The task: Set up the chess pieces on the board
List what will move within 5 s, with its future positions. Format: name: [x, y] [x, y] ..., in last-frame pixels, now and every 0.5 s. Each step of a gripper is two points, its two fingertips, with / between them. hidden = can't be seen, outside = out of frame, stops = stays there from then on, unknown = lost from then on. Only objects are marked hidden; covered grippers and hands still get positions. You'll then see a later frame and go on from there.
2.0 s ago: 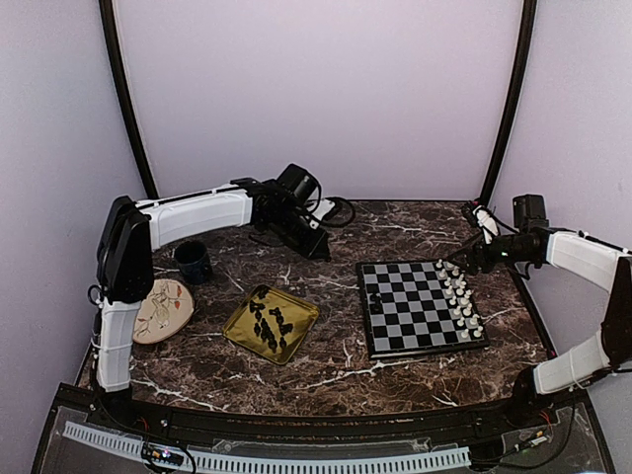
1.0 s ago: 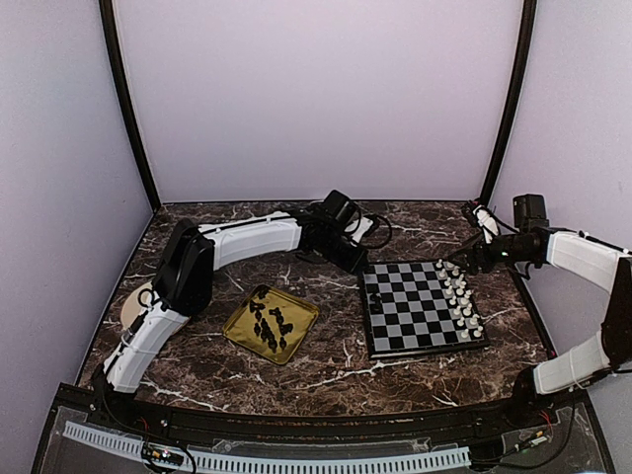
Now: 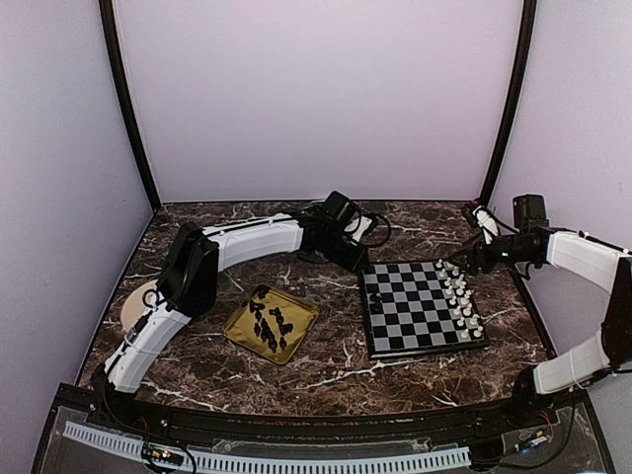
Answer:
robot's left gripper: [363, 265]/[368, 268] [363, 266]/[369, 270] [364, 270]/[370, 272] [365, 270]/[372, 273] [333, 265]/[346, 273] [256, 248]/[287, 273] [248, 288]/[268, 302] [263, 303]/[276, 311] [272, 308]/[281, 313] [274, 310]/[282, 315] [278, 313]/[284, 317]

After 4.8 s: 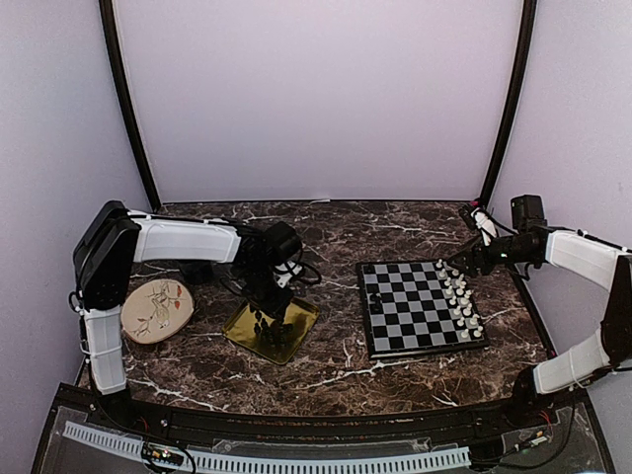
black rook: [279, 319] [281, 319] [302, 321] [340, 324] [374, 333] [380, 339] stops
robot's left gripper: [275, 314]/[282, 318] [281, 313]/[286, 316] [293, 306]/[296, 309] [340, 318]/[343, 321] [376, 329]/[378, 332] [382, 336]/[385, 339] [381, 338]/[384, 343] [378, 339]/[383, 348] stops

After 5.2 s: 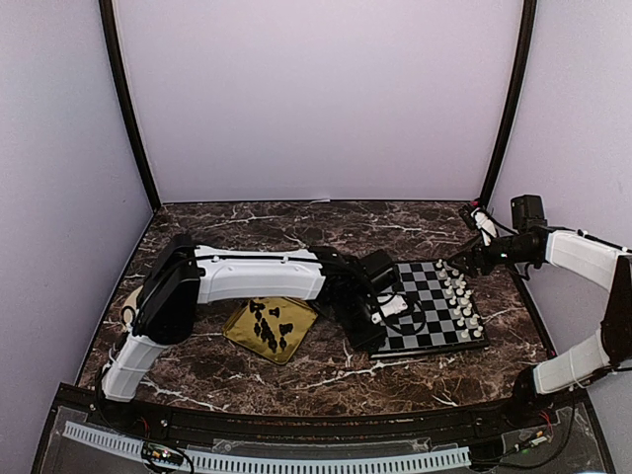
black bishop: [273, 345] [273, 345] [273, 345] [273, 345] [273, 345] [273, 343] [276, 332] [295, 310] [338, 312] [368, 325] [374, 321]
robot's left gripper: [369, 340]/[375, 352] [305, 313]/[313, 326] [270, 316]/[279, 325] [268, 325]/[275, 333] [268, 336]/[273, 342] [270, 338]/[273, 341] [273, 330]/[276, 333] [297, 304]/[299, 307] [356, 314]/[358, 317] [374, 317]/[376, 320] [375, 316]/[378, 319]

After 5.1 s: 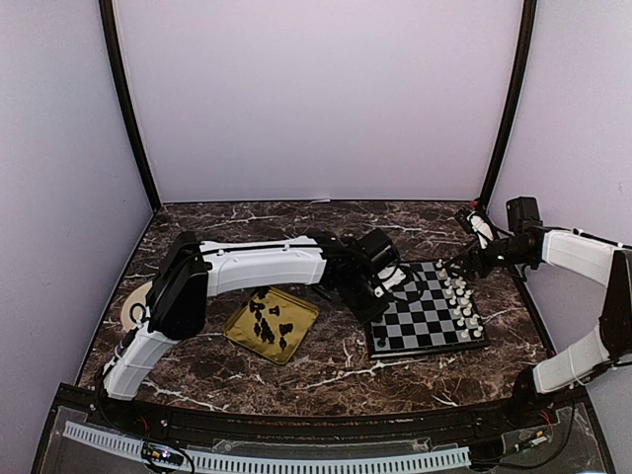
black pawn: [258, 315] [258, 315] [258, 315] [258, 315] [258, 315] [258, 315] [258, 315] [258, 315] [259, 312] [294, 298] [353, 319]
robot's left gripper: [375, 316]/[377, 319] [373, 316]/[377, 321] [372, 318]/[377, 324] [369, 315]/[376, 325] [308, 307]/[318, 322] [258, 291]/[268, 299] [250, 303]/[261, 309] [254, 309]/[261, 313] [257, 310]/[259, 312] [290, 286]/[292, 288] [366, 317]/[368, 320]

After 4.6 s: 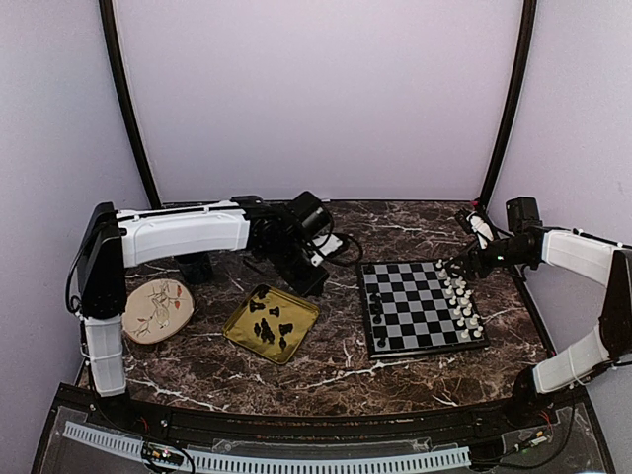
black pawn: [311, 295] [369, 328] [394, 337] [395, 340] stops
robot's left gripper: [317, 291]/[319, 293] [379, 325]/[381, 328] [402, 334]/[403, 336] [397, 339]/[399, 342] [396, 338]/[398, 342] [402, 326]/[408, 337] [344, 309]/[351, 322] [252, 289]/[263, 297] [209, 248]/[223, 250] [191, 231]/[207, 232] [188, 231]/[204, 230]
robot's right gripper: [446, 266]/[460, 253] [447, 265]/[460, 252] [447, 264]/[461, 251] [447, 264]/[461, 251] [447, 264]/[461, 251] [447, 264]/[461, 251] [447, 264]/[460, 251] [430, 259]/[440, 244] [332, 279]/[334, 262] [278, 338]/[277, 324] [282, 341]/[282, 330]

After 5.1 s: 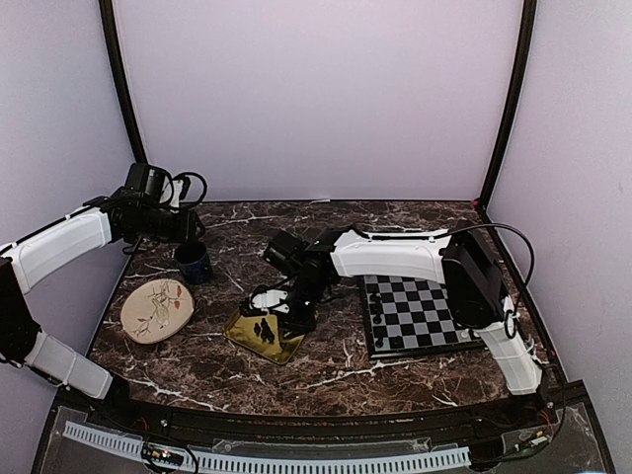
black pawn: [282, 344] [282, 344] [281, 323] [347, 299] [396, 315] [392, 324] [393, 328] stops
robot's left gripper: [188, 231]/[204, 230] [189, 231]/[204, 230] [190, 232]/[206, 231] [193, 234]/[208, 234] [194, 237]/[209, 237] [194, 237]/[209, 237] [194, 237]/[209, 238] [195, 237]/[209, 238] [195, 238]/[210, 238] [196, 238]/[210, 239] [211, 242]/[223, 242]
robot's right gripper: [283, 341]/[282, 331] [282, 344]/[282, 338] [282, 321]/[282, 317] [363, 290]/[363, 287] [397, 314]/[397, 310] [392, 322]/[393, 318] [392, 328]/[393, 323] [394, 332]/[394, 327] [395, 332]/[396, 326] [388, 315]/[389, 306] [335, 289]/[336, 279]

